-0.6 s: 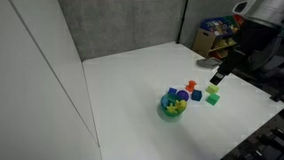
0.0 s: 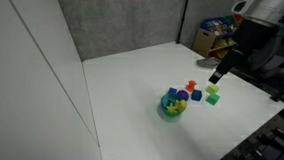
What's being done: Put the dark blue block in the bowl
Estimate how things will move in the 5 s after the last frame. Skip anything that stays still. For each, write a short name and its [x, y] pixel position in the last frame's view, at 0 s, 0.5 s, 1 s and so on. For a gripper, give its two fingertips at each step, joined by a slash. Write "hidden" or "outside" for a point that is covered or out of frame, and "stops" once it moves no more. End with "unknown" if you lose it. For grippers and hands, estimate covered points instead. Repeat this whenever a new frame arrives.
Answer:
dark blue block: [197, 95] [197, 95] [197, 95] [197, 95] [197, 95] [197, 95] [197, 95] [197, 95] [195, 95] [192, 88] [185, 81]
gripper: [220, 75]/[213, 83] [210, 66]/[198, 72] [208, 65]/[194, 69] [213, 72]/[199, 75] [216, 78]/[202, 80] [211, 82]/[197, 83] [206, 88]/[193, 88] [203, 92]/[191, 92] [201, 94]/[190, 94] [196, 88]/[189, 89] [190, 75]/[182, 76]

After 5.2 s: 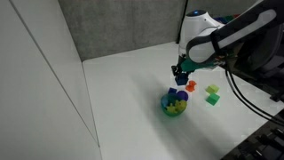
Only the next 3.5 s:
dark blue block: [182, 79] [179, 91] [175, 97] stops
gripper: [187, 77]/[178, 79] [185, 87]/[177, 90] [188, 91]/[175, 95] [189, 88]/[175, 94] [195, 70]/[181, 74] [206, 61]/[192, 63] [228, 47]/[211, 49] [249, 35]/[230, 38]

